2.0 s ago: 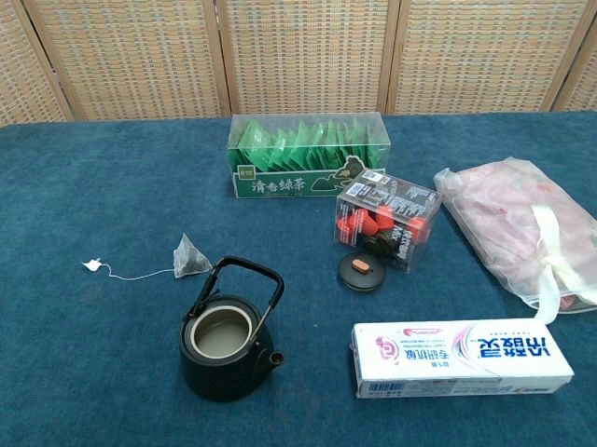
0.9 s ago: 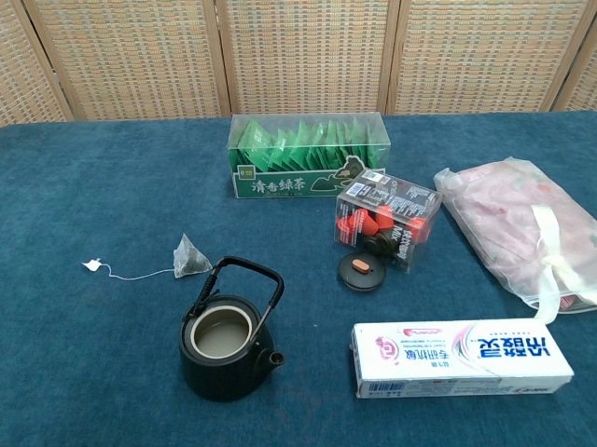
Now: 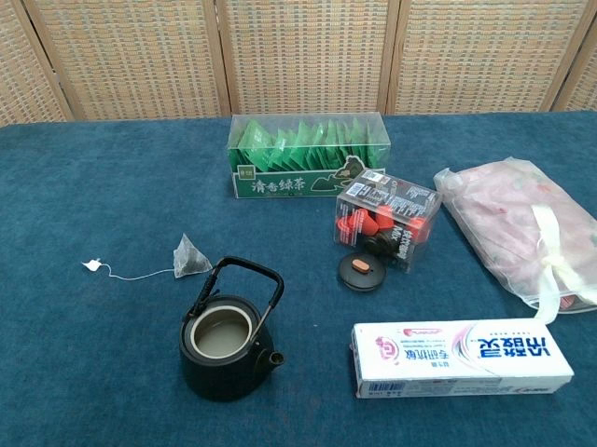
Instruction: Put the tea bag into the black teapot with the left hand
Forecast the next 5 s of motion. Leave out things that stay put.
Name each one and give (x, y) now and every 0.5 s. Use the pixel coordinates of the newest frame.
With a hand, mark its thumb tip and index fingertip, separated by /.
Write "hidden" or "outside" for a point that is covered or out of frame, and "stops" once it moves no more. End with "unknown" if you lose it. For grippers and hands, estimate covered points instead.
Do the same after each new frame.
left robot hand: outside (12, 225)/(51, 196) (49, 232)/(76, 211) (63, 249)/(78, 237) (63, 263)/(76, 251) (71, 268)/(81, 259) (80, 268)/(90, 260) (90, 269)/(97, 263) (95, 270)/(97, 267) (99, 269)/(96, 267) (113, 240)/(110, 236)

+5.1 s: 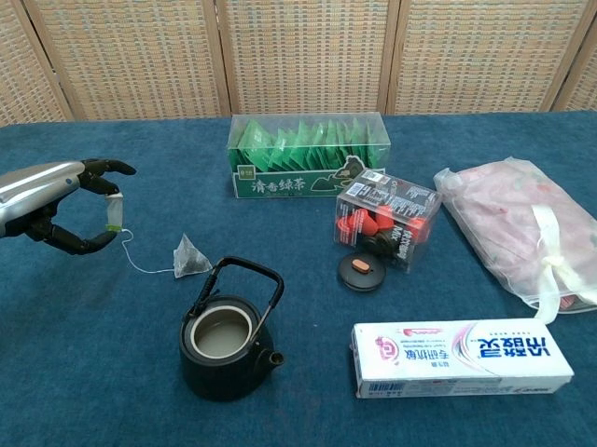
pyramid tea bag: (189, 259) (198, 246) (200, 247) (257, 222) (285, 216) (258, 270) (285, 276) (269, 293) (275, 315) (269, 322) (260, 321)
left robot hand: (117, 232)/(114, 228) (135, 180)/(133, 176) (163, 122)/(163, 118) (210, 91)/(209, 87) (251, 86)/(250, 81) (250, 96)/(249, 91) (243, 136)/(244, 132) (236, 149)/(237, 144) (210, 182)/(211, 178) (186, 191)/(187, 187) (150, 191)/(151, 186)

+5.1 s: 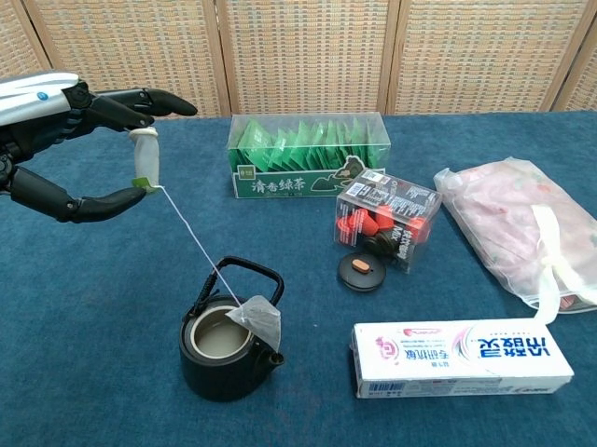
pyramid tea bag: (258, 320) (224, 310) (216, 322) (216, 325) (216, 325) (216, 325) (216, 325) (216, 326) (218, 330) (221, 335) (222, 334)
left robot hand: (145, 191)/(146, 186) (122, 186)/(123, 182) (117, 221)/(123, 218) (112, 256)/(137, 243) (96, 261)/(142, 230) (92, 262)/(149, 243) (106, 274)/(177, 280) (129, 290)/(202, 300) (155, 303)/(217, 320) (168, 310)/(225, 325) (170, 310)/(228, 325)

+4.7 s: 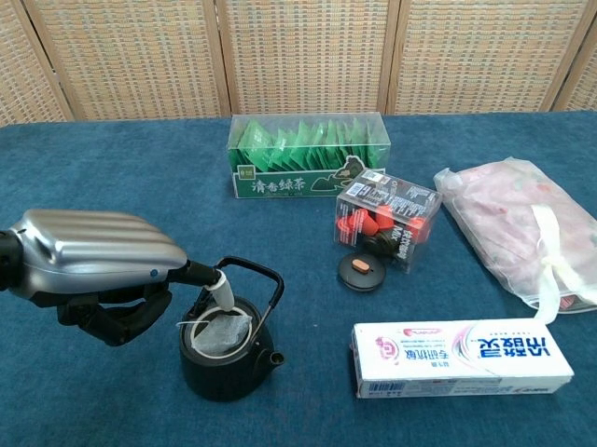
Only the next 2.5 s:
left robot hand: (168, 295)/(229, 309) (172, 320)/(228, 336) (171, 325)/(226, 341) (163, 250)/(233, 258) (47, 154)/(70, 146) outside

